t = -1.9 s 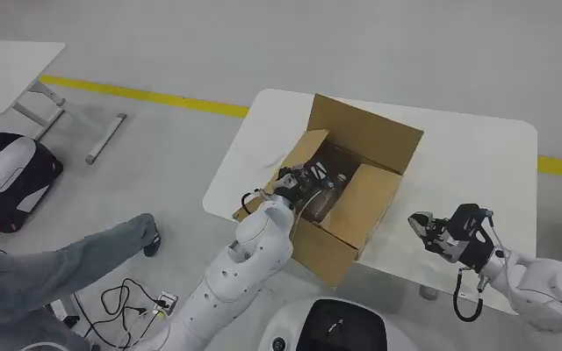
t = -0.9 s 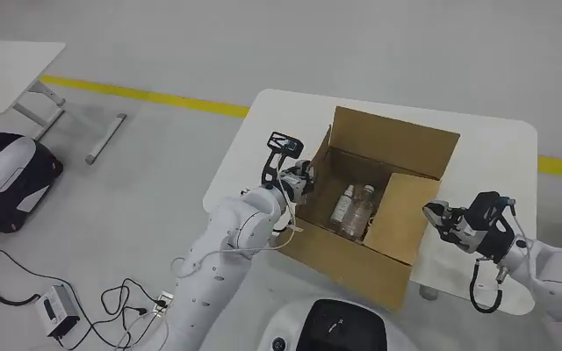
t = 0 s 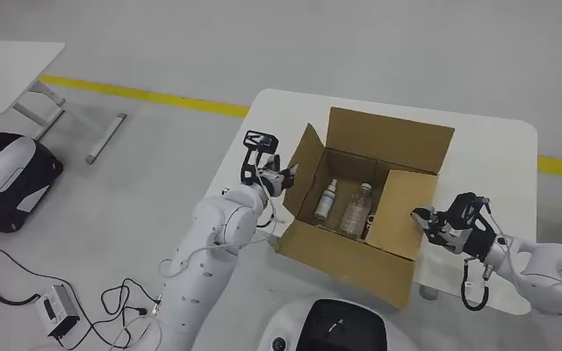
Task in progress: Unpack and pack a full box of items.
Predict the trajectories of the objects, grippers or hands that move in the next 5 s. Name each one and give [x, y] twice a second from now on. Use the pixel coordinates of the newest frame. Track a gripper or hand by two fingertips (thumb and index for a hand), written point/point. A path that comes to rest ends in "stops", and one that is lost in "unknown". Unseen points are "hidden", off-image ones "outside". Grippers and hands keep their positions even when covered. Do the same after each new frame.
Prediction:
brown cardboard box: [363, 203] [361, 203] [360, 203] [360, 203] [360, 203] [360, 203] [358, 202] [347, 200] stops
clear plastic bottle: [357, 211] [357, 211] [357, 211] [357, 211] [357, 211] [357, 211] [354, 210] [346, 209] stops
robot's left gripper: [278, 161]/[300, 167] [249, 151]/[295, 175] [247, 154]/[291, 179] [246, 143]/[292, 169] [245, 152]/[287, 179] [250, 144]/[294, 172] [253, 127]/[304, 156] [272, 126]/[323, 161] [342, 167]/[382, 214] [340, 172]/[383, 213] [343, 191]/[384, 199]
robot's right gripper: [409, 215]/[409, 214] [408, 215]/[408, 215] [408, 217]/[409, 217] [410, 215]/[411, 215] [408, 217]/[409, 217] [419, 209]/[419, 209] [430, 216]/[431, 216] [406, 216]/[406, 216] [433, 213]/[433, 213] [443, 220]/[443, 220] [447, 225]/[447, 225]

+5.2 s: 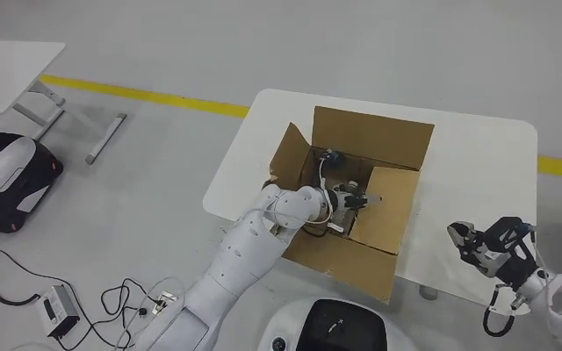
brown cardboard box: [346, 199] [346, 199] [349, 201] [352, 203] [356, 204] [360, 204] stops
robot's left gripper: [343, 193]/[384, 200] [353, 202]/[393, 204] [364, 206]/[402, 203] [374, 205]/[413, 201] [401, 199]/[444, 198] [437, 210]/[492, 226] [444, 200]/[501, 217] [402, 154]/[455, 168] [365, 163]/[413, 183] [359, 179]/[406, 208] [354, 178]/[401, 207]
robot's right gripper: [446, 228]/[446, 228] [416, 233]/[417, 233] [403, 227]/[404, 226] [410, 222]/[410, 222] [457, 230]/[457, 229] [501, 237]/[502, 237] [496, 242]/[522, 232] [472, 238]/[509, 205] [431, 223]/[460, 202] [442, 218]/[443, 217] [439, 214]/[440, 213]

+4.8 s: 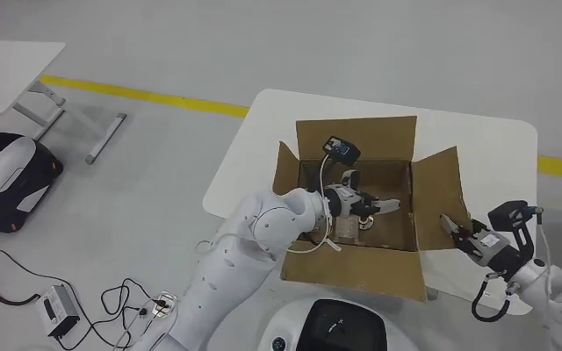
brown cardboard box: [361, 204] [367, 205] [375, 205] [386, 208] [387, 211] [386, 212] [386, 211] [385, 210] [385, 209] [385, 206] [386, 204]
clear plastic bottle: [348, 217] [352, 217] [357, 217] [365, 218] [366, 220] [365, 220] [363, 219] [362, 218] [361, 216] [362, 214] [362, 212]
round metal flange: [365, 222] [370, 223] [376, 224] [384, 226] [385, 228] [382, 228] [381, 227] [380, 226] [379, 224] [380, 222] [381, 219]
robot's right gripper: [439, 217]/[440, 216] [444, 212]/[445, 212] [458, 214]/[459, 214] [481, 220]/[481, 220] [468, 225]/[469, 225] [476, 220]/[514, 226] [498, 215]/[556, 203] [523, 204]/[523, 204] stops

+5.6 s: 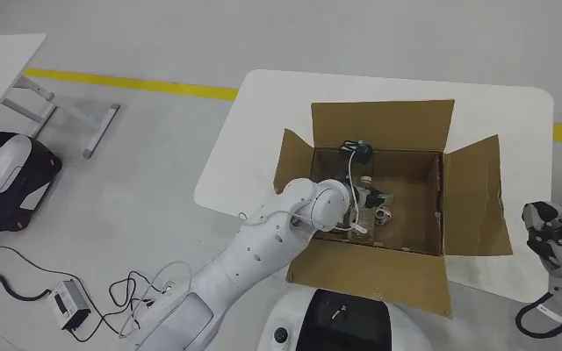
clear plastic bottle: [363, 209] [363, 209] [363, 209] [362, 208] [362, 206] [362, 206] [367, 203] [376, 198] [377, 198] [375, 198] [379, 191]
robot's left gripper: [347, 183]/[397, 201] [352, 184]/[404, 199] [346, 187]/[397, 202] [346, 192]/[396, 207] [351, 194]/[385, 204] [345, 193]/[386, 205] [357, 189]/[382, 196] [366, 184]/[393, 192] [364, 182]/[392, 190] [364, 183]/[392, 191] [369, 177]/[397, 185]
robot's right gripper: [523, 204]/[523, 204] [523, 204]/[523, 204] [523, 204]/[523, 204] [523, 204]/[523, 204] [523, 204]/[523, 204] [523, 204]/[523, 204] [511, 207]/[531, 202] [534, 220]/outside [483, 233]/[506, 214] [477, 218]/[478, 217] [482, 212]/[483, 212]

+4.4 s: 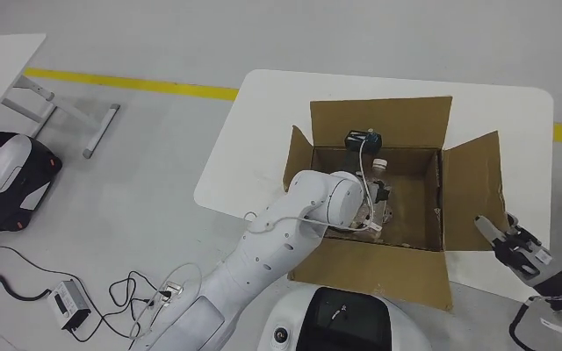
brown cardboard box: [386, 198] [385, 197] [401, 190] [405, 189] [408, 188] [416, 184] [423, 181] [430, 177] stops
clear plastic bottle: [374, 198] [377, 197] [388, 170] [378, 157] [369, 143] [351, 136] [333, 129] [315, 122] [281, 145] [278, 173] [277, 183]
small white spray bottle: hidden hidden [335, 202] [339, 201] [342, 201] [349, 196] [356, 191] [363, 186] [372, 186] stops
round metal flange: [384, 214] [382, 213] [393, 209] [396, 208] [400, 208] [405, 204] [409, 200] [414, 197] stops
human hand on the right: outside outside outside outside outside outside outside [85, 66]/[84, 74] [85, 61]/[94, 63] [58, 8]/[69, 11] outside
robot's left gripper: [364, 183]/[392, 191] [366, 181]/[394, 189] [377, 152]/[409, 161] [360, 127]/[394, 134] [357, 126]/[391, 132] [357, 126]/[391, 132] [353, 125]/[386, 133] [304, 104]/[336, 111] [264, 136]/[291, 142] [265, 162]/[289, 171] [269, 170]/[290, 182]
robot's right gripper: [473, 220]/[482, 215] [478, 216]/[479, 216] [504, 201]/[504, 201] [516, 201]/[516, 201] [516, 200]/[516, 200] [528, 195]/[528, 195] [554, 188]/[554, 189] [554, 182]/[547, 200] outside outside outside

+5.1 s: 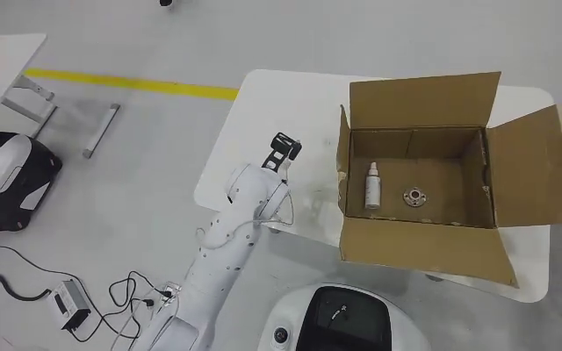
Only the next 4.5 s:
brown cardboard box: [430, 177] [430, 177] [430, 177] [430, 177] [430, 177] [430, 177] [430, 177] [429, 177] [422, 177] [416, 178]
small white spray bottle: [373, 186] [373, 186] [373, 186] [373, 186] [373, 186] [373, 186] [373, 186] [372, 186] [365, 183] [356, 181]
round metal flange: [414, 197] [414, 197] [414, 197] [414, 197] [414, 197] [414, 197] [414, 197] [413, 196] [407, 196] [401, 196]
robot's left gripper: [265, 174]/[286, 187] [258, 170]/[279, 179] [255, 177]/[275, 184] [256, 180]/[276, 187] [248, 174]/[287, 189] [253, 157]/[299, 179] [299, 124]/[353, 164] [340, 100]/[399, 152] [348, 101]/[408, 155] [348, 101]/[408, 155]
robot's right gripper: outside outside outside outside outside outside outside outside outside [535, 220]/[536, 220]

